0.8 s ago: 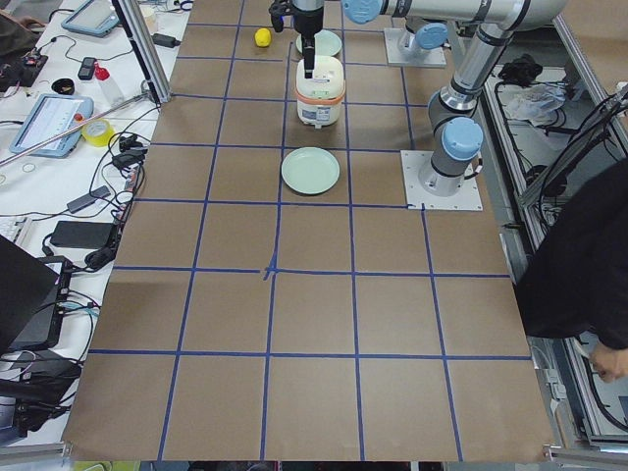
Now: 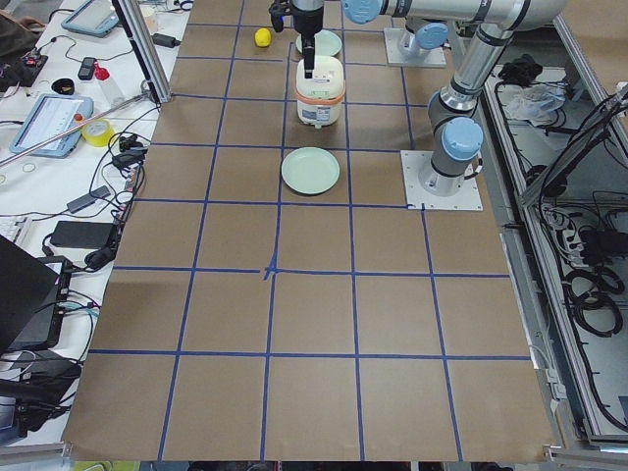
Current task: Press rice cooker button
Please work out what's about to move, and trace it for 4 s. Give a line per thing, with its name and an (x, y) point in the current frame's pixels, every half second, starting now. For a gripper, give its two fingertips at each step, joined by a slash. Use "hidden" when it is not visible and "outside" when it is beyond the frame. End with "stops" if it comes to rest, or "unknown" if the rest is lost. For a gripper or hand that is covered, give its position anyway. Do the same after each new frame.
right gripper: outside outside (317, 27)/(317, 26) (318, 38)/(318, 37) (320, 55)/(320, 54) (319, 59)/(319, 58) (318, 53)/(318, 52) (317, 49)/(317, 48) outside

